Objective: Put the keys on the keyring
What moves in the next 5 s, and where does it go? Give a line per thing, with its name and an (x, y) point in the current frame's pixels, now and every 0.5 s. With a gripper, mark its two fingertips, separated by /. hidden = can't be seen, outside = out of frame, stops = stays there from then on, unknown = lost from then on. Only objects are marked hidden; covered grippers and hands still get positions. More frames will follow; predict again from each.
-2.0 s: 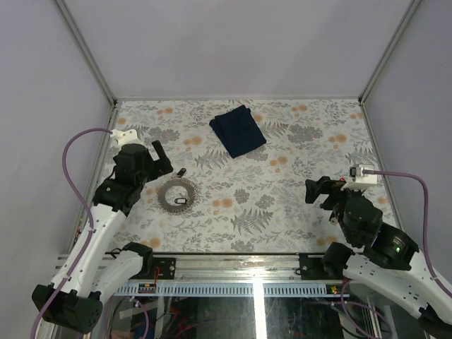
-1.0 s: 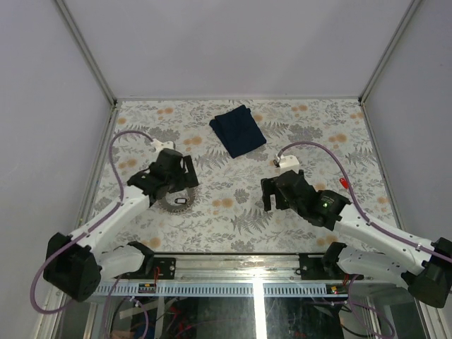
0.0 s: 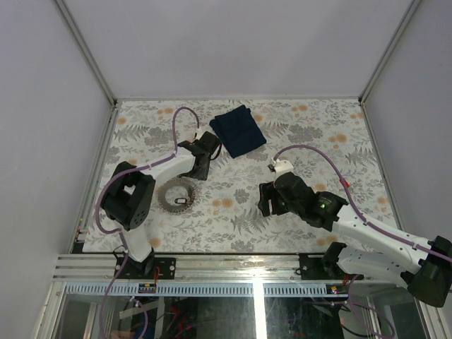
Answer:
large metal disc keyring: (177, 196) (177, 196) (177, 196) (176, 195) (188, 192) (217, 191) (229, 191) stops
robot's left gripper: (187, 175)/(197, 177) (189, 176)/(197, 178) (189, 180)/(194, 182) (190, 181)/(190, 181) (195, 170)/(195, 170) (214, 173)/(214, 173) (216, 179)/(219, 180) (204, 178)/(214, 179) (184, 175)/(197, 174) (181, 178)/(194, 178) (181, 179)/(194, 179)
robot's right gripper: (259, 206)/(276, 200) (258, 207)/(274, 201) (258, 207)/(274, 201) (259, 206)/(274, 201) (264, 199)/(277, 196) (259, 196)/(273, 185) (260, 192)/(273, 181) (258, 200)/(270, 193) (229, 182)/(238, 178) (218, 170)/(224, 168) (218, 170)/(222, 168)

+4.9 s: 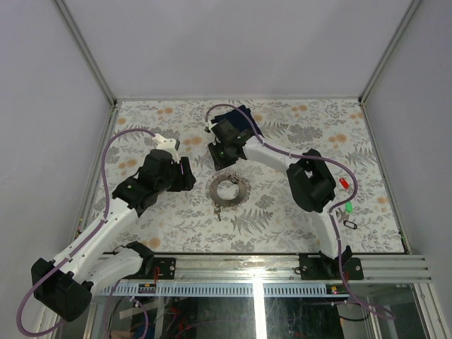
robot's right gripper: (217, 169)/(221, 167) (219, 172)/(223, 170) (220, 174)/(223, 173) (219, 174)/(219, 174) (217, 175)/(221, 173) (215, 176)/(219, 174) (216, 176)/(219, 174) (215, 176)/(219, 173) (215, 176)/(221, 173) (218, 176)/(218, 175) (222, 177)/(222, 177)

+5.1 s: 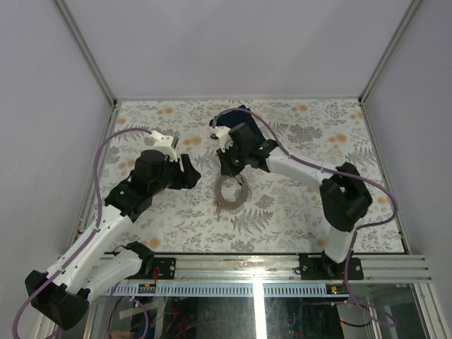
large metal disc keyring: (232, 191) (227, 179) (240, 181) (254, 199) (251, 207) (247, 211) (247, 211) (251, 214) (252, 214) (247, 211) (247, 212)
robot's left gripper: (185, 173)/(200, 174) (193, 153)/(207, 160) (213, 154)/(226, 181) (226, 162)/(234, 184) (236, 172)/(238, 183) (245, 177)/(246, 185) (247, 181)/(248, 190) (247, 184)/(248, 196) (246, 188)/(247, 200) (248, 192)/(248, 203) (249, 196)/(249, 205)
robot's right gripper: (223, 173)/(223, 173) (234, 170)/(234, 170) (249, 175)/(249, 175) (251, 191)/(251, 191) (252, 198)/(252, 198) (254, 202)/(254, 202) stops

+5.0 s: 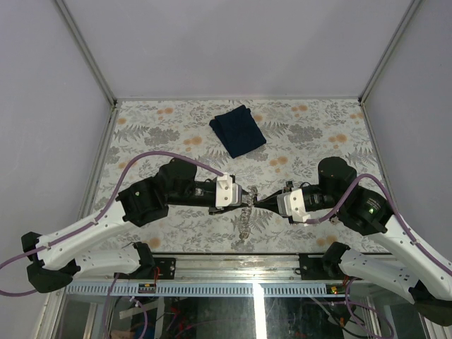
large metal disc keyring: (247, 212) (247, 210) (251, 215) (247, 215) (245, 216) (246, 216) (248, 217) (250, 216) (255, 212) (259, 208) (258, 208)
robot's left gripper: (250, 196)/(249, 205) (252, 201)/(252, 205) (251, 204)/(251, 205) (248, 200)/(248, 200) (248, 205)/(248, 205) (249, 208)/(249, 209) (249, 208)/(249, 208) (248, 207)/(248, 208) (249, 195)/(250, 202) (252, 192)/(253, 201) (257, 194)/(258, 200)
robot's right gripper: (254, 204)/(254, 204) (253, 204)/(253, 204) (255, 204)/(255, 204) (262, 206)/(262, 194) (252, 204)/(252, 195) (251, 205)/(252, 197) (249, 207)/(249, 203) (247, 206)/(247, 206) (255, 200)/(255, 200) (263, 198)/(263, 198) (264, 198)/(264, 198)

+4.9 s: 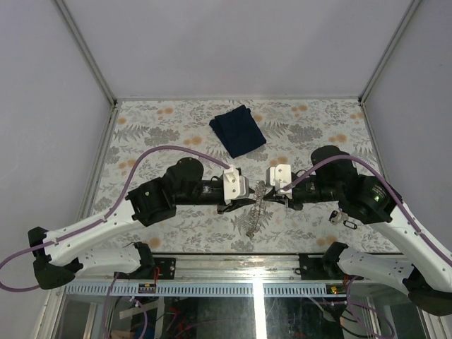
large metal disc keyring: (258, 208) (258, 210) (254, 210) (250, 210) (247, 213) (245, 217) (247, 218) (250, 213) (255, 207) (258, 206) (259, 206)
robot's left gripper: (256, 194)/(257, 201) (260, 194)/(260, 199) (260, 196)/(261, 197) (253, 200)/(253, 201) (251, 208)/(251, 208) (251, 206)/(251, 207) (250, 206)/(250, 207) (246, 190)/(247, 199) (247, 187)/(249, 196) (254, 188)/(255, 197) (257, 190)/(258, 196)
robot's right gripper: (264, 198)/(264, 198) (262, 197)/(262, 197) (261, 197)/(261, 197) (259, 201)/(259, 194) (253, 204)/(253, 198) (251, 207)/(250, 201) (248, 205)/(248, 205) (253, 201)/(253, 201) (260, 193)/(260, 193) stops

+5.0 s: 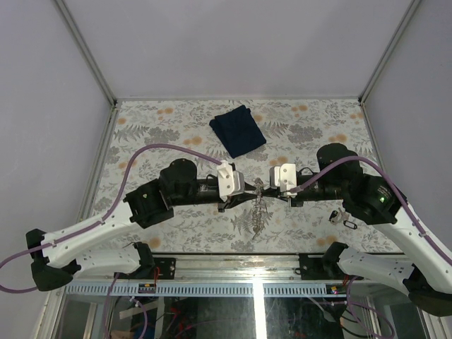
large metal disc keyring: (259, 206) (258, 205) (258, 205) (254, 207) (249, 210) (244, 213) (245, 214) (247, 215) stops
robot's left gripper: (257, 190)/(258, 196) (260, 191)/(260, 194) (260, 191)/(261, 194) (260, 192)/(260, 192) (245, 199)/(245, 200) (245, 202)/(245, 203) (248, 203)/(248, 204) (248, 204)/(248, 204) (246, 195)/(247, 200) stops
robot's right gripper: (262, 193)/(262, 193) (261, 191)/(261, 191) (260, 191)/(260, 191) (260, 192)/(260, 191) (264, 195)/(265, 186) (252, 200)/(253, 193) (248, 204)/(247, 197) (247, 202)/(247, 202) (250, 201)/(250, 201) stops

